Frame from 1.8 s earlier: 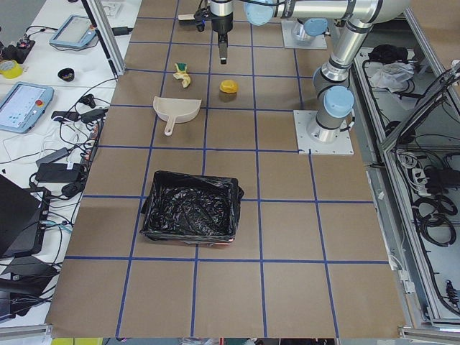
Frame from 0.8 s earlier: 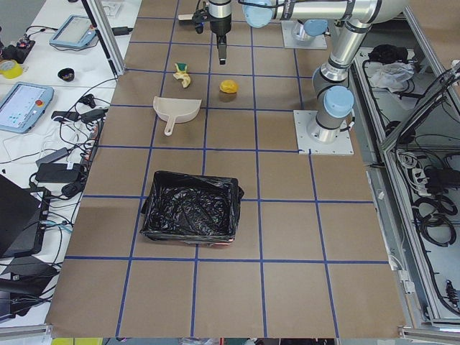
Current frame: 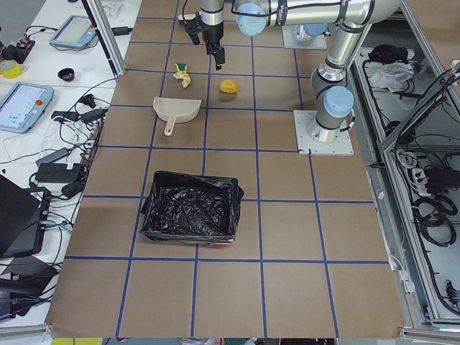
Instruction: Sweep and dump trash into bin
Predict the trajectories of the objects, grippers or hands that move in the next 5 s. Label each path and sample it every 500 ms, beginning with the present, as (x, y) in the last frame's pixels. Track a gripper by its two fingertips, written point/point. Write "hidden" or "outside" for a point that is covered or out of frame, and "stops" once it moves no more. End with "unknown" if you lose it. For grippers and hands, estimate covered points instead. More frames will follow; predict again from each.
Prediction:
left gripper: (211, 63)/(218, 70) (198, 69)/(216, 77) (186, 79)/(206, 86) (175, 90)/(196, 95) (163, 100)/(186, 104) (158, 110)/(178, 112) (157, 116)/(177, 117) (159, 120)/(178, 120) (161, 123)/(178, 123) stops

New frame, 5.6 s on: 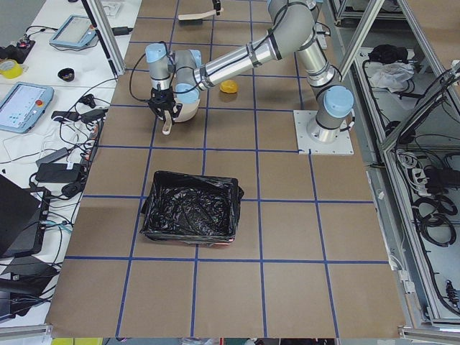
beige dustpan: (175, 111) (172, 106) (171, 102) (174, 100) (177, 98) stops
beige hand brush with dark bristles: (197, 17) (197, 17) (197, 17) (197, 18) (196, 18) (194, 17) (192, 25) (190, 37) (189, 49) (192, 63) (194, 73)
left gripper: (165, 121)/(172, 121) (162, 115)/(169, 115) (161, 110)/(168, 110) (164, 107)/(171, 107) (167, 104)/(175, 104) stops
right gripper: (218, 15)/(217, 11) (217, 16)/(216, 11) (216, 16)/(215, 11) (215, 15)/(215, 11) (215, 15)/(214, 11) (213, 16)/(213, 11) (210, 24)/(210, 20) (207, 35)/(207, 31) (205, 48)/(205, 43) (209, 63)/(208, 58) (211, 73)/(210, 68)

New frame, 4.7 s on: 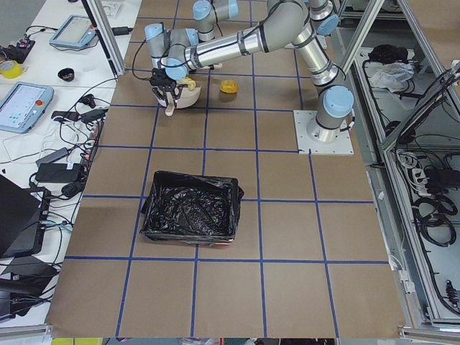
beige dustpan: (178, 98) (178, 98) (178, 97) (179, 96) (181, 95) (184, 95) (190, 98) (199, 100) (211, 101) (221, 103) (221, 108)
beige hand brush with dark bristles: (194, 70) (194, 75) (193, 81) (194, 77) (196, 70) (200, 63) (212, 55) (223, 54) (234, 58) (243, 62) (245, 67)
yellow and green sponge: hidden hidden (185, 93) (186, 93) (188, 94) (191, 95) (195, 97) (204, 99) (215, 100) (225, 102) (222, 106)
pale curved croissant piece: (188, 83) (186, 88) (184, 92) (184, 94) (184, 95) (186, 96) (190, 99) (198, 101) (209, 102) (219, 104) (219, 108)
left gripper: (167, 103)/(175, 103) (167, 103)/(175, 103) (167, 103)/(175, 103) (167, 103)/(175, 104) (167, 104)/(174, 106) (169, 105)/(175, 108) (173, 109)/(180, 111) (184, 111)/(192, 113) (200, 113)/(208, 113) (214, 114)/(222, 114) (215, 116)/(223, 116)
right gripper: (211, 70)/(210, 65) (211, 75)/(210, 71) (211, 80)/(210, 76) (212, 75)/(211, 71) (213, 67)/(212, 63) (217, 59)/(216, 55) (228, 52)/(227, 47) (239, 52)/(238, 47) (250, 56)/(249, 52) (260, 61)/(260, 57) (262, 67)/(262, 62)

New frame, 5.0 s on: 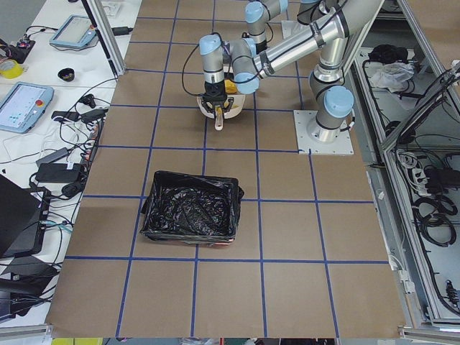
beige dustpan: (221, 108) (221, 107) (221, 107) (219, 102) (220, 97) (220, 93) (220, 91) (220, 92) (216, 95) (213, 98) (209, 112)
beige hand brush with dark bristles: (245, 67) (245, 70) (245, 74) (246, 86) (245, 86) (245, 85) (245, 78) (244, 70) (239, 63) (233, 56) (220, 46)
yellow and green sponge: (222, 106) (222, 106) (222, 105) (221, 102) hidden hidden hidden hidden hidden (211, 101) hidden
orange-yellow bread roll: (229, 87) (229, 87) (229, 87) (228, 90) (226, 90) (223, 90) (222, 90) (219, 91) (214, 95) (209, 98) (203, 113)
left gripper: (215, 116)/(224, 116) (217, 116)/(225, 115) (218, 115)/(226, 114) (218, 109)/(226, 108) (216, 105)/(224, 105) (214, 101)/(222, 102) (213, 101)/(221, 101) (211, 103)/(218, 103) (204, 106)/(212, 108) (197, 110)/(205, 112) (191, 125)/(199, 127)
right gripper: (262, 67)/(262, 63) (262, 70)/(261, 66) (262, 74)/(261, 70) (262, 88)/(261, 83) (261, 88)/(260, 83) (260, 88)/(259, 83) (262, 80)/(261, 75) (262, 70)/(261, 66) (256, 62)/(255, 58) (250, 54)/(249, 50) (240, 44)/(238, 39)

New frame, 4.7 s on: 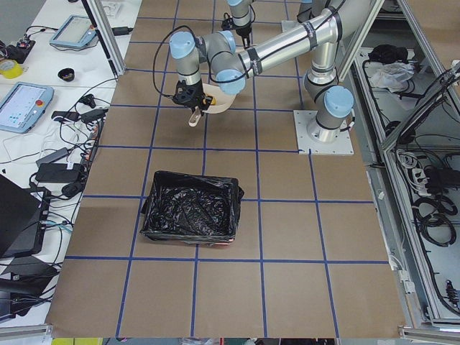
beige dustpan: (211, 99) (207, 122) (203, 144) (199, 165) (199, 191) (203, 225) (203, 237) (200, 245) (193, 242) (192, 236) (195, 228)
beige hand brush with dark bristles: (231, 53) (211, 40) (205, 27) (201, 14) (198, 8) (198, 11) (199, 14) stops
yellow and green sponge: (211, 101) hidden hidden hidden hidden hidden hidden hidden (175, 218) hidden hidden
orange-yellow bread roll: (206, 100) (201, 123) (198, 145) (196, 167) (196, 193) (201, 225) (200, 236) (198, 234) (195, 208) (192, 197) (189, 193)
left gripper: (194, 111)/(202, 114) (188, 137)/(196, 139) (185, 163)/(194, 165) (182, 190)/(192, 192) (181, 221)/(192, 222) (184, 256)/(195, 258) (183, 265)/(194, 267) (179, 267)/(190, 269) (170, 257)/(181, 260) (168, 247)/(179, 251) (169, 237)/(179, 241)
right gripper: (247, 50)/(247, 46) (233, 38)/(232, 33) (227, 26)/(226, 21) (222, 13)/(221, 9) (218, 7)/(217, 4) (216, 11)/(216, 7) (217, 13)/(216, 9) stops

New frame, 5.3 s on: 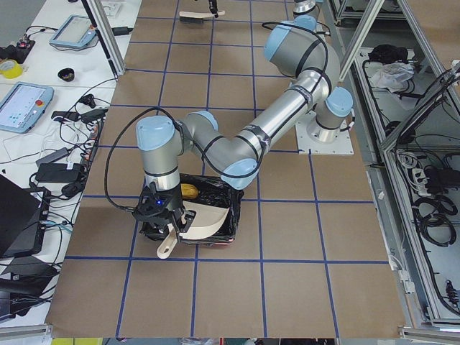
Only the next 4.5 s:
beige dustpan: (196, 223) (193, 202) (189, 181) (182, 154) (175, 135) (168, 129) (169, 123) (171, 116) (173, 115) (175, 115)
left gripper: (169, 231)/(180, 235) (166, 210)/(176, 214) (162, 190)/(173, 193) (157, 164)/(166, 168) (152, 146)/(160, 149) (150, 139)/(158, 142) (153, 132)/(161, 135) (157, 125)/(164, 127) (161, 124)/(168, 125) (165, 124)/(172, 125)
right gripper: (216, 17)/(216, 12) (216, 17)/(215, 12) (215, 17)/(214, 11) (214, 7)/(214, 4) (214, 1)/(213, 0) outside outside outside outside outside

